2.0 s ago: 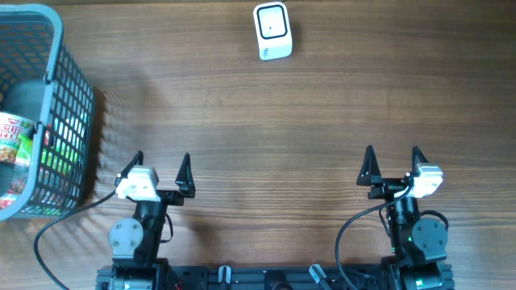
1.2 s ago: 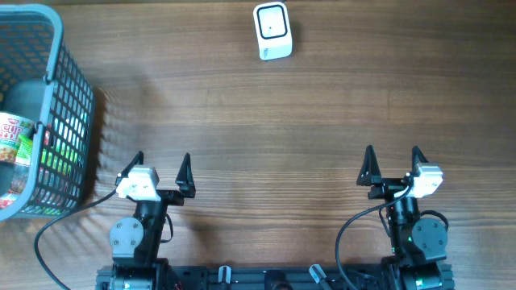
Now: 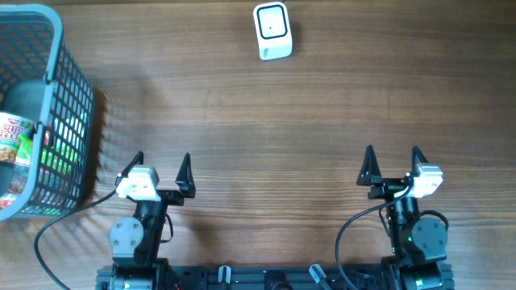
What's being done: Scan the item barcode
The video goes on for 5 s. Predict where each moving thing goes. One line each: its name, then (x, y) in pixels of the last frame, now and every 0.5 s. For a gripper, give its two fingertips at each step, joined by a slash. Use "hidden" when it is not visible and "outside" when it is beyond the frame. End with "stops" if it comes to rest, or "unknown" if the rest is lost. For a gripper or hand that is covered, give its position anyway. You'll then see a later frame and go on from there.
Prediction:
cup noodles: (10, 138) hidden hidden hidden (10, 138) hidden hidden hidden (177, 40) (210, 69) (264, 117)
robot's left gripper: (143, 152)/(185, 154) (142, 152)/(185, 154) (111, 133)/(162, 123) outside outside/(14, 107) outside/(25, 130) outside/(30, 133) outside (53, 19)/(108, 32) (215, 85)/(243, 102) (267, 109)/(293, 129)

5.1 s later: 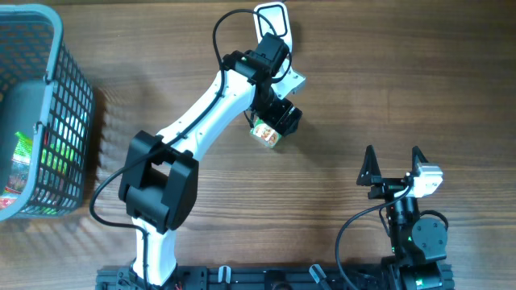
cup noodles: (272, 123) (272, 120) (281, 124) (298, 131) (294, 133) (297, 132) hidden hidden (274, 147) (276, 148) (278, 150)
robot's left gripper: (268, 109)/(294, 129) (234, 95)/(240, 97) (264, 111)/(267, 113) (278, 126)/(302, 141) (279, 128)/(314, 136) (279, 135)/(315, 139) (289, 139)/(323, 143) (260, 133)/(288, 138) (263, 160)/(298, 174) (258, 145)/(296, 145) (243, 145)/(264, 152)

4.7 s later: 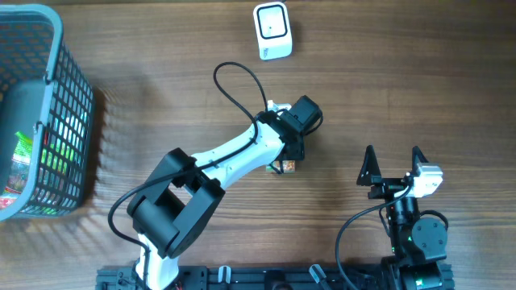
cup noodles: (281, 149) (275, 152) (276, 156) (282, 161) (278, 158) (269, 153) (273, 154) (297, 161) (310, 162) stops
robot's left gripper: (268, 150)/(292, 149) (252, 149)/(279, 161) (273, 149)/(305, 159) (293, 165)/(323, 173) (293, 157)/(327, 167) (217, 117)/(219, 116) (251, 148)/(253, 148) (273, 159)/(280, 160) (286, 161)/(295, 162) (288, 157)/(297, 159) (293, 153)/(305, 156)

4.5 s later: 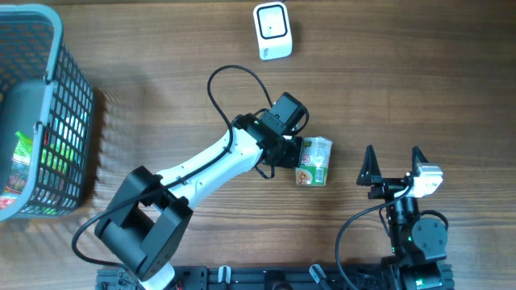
cup noodles: (314, 161) (313, 162) (312, 163) (312, 164) (312, 164) (309, 165) (305, 165) stops
robot's left gripper: (288, 157)/(297, 159) (293, 153)/(305, 156) (298, 162)/(313, 166) (295, 156)/(321, 162) (290, 152)/(321, 160) (266, 131)/(298, 134) (193, 83)/(226, 73) outside/(15, 56) (30, 175)/(45, 136) (40, 192)/(56, 156) (36, 166)/(36, 166)

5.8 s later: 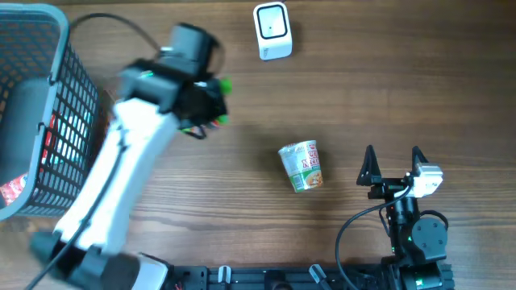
green snack bag: (203, 106) (226, 124) (249, 143) stops
light blue packet: (71, 138) (71, 138) (71, 138) (71, 138) (70, 139) (64, 145) (58, 152) hidden hidden (213, 125) (239, 155)
long red stick sachet: (48, 139) (48, 139) (48, 139) (48, 139) (48, 140) (46, 146) (43, 152) hidden hidden (207, 122) (219, 160)
robot's left gripper: (210, 111)/(210, 111) (230, 137)/(257, 136) (51, 55)/(88, 18) outside/(27, 99) (44, 135)/(79, 130) (52, 135)/(76, 135) (35, 136)/(75, 133) (39, 144)/(71, 137) outside (210, 120)/(213, 119) (219, 110)/(251, 97)

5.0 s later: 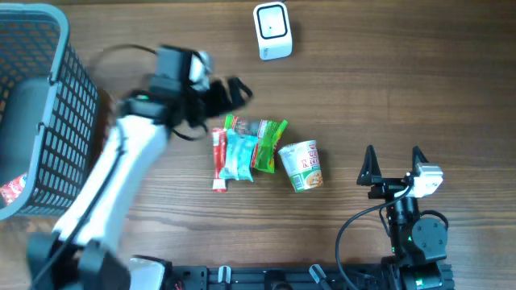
light blue packet: (239, 155) (236, 184) stops
long red stick sachet: (219, 160) (207, 168) stops
small red and white packet: (14, 189) hidden hidden hidden hidden (217, 172) stops
robot's left gripper: (219, 110)/(251, 97) outside (11, 203)/(17, 166) (3, 181)/(3, 175) (171, 116)/(180, 110) (213, 147)/(253, 140) (145, 125)/(181, 102) stops
robot's right gripper: (369, 147)/(412, 147) (369, 147)/(412, 147) (369, 147)/(412, 147) (369, 147)/(412, 147) (369, 147)/(412, 147) (369, 147)/(412, 147) (369, 147)/(412, 147) (369, 147)/(412, 147) (365, 148)/(407, 146) (345, 133)/(388, 122) (304, 156)/(326, 152)

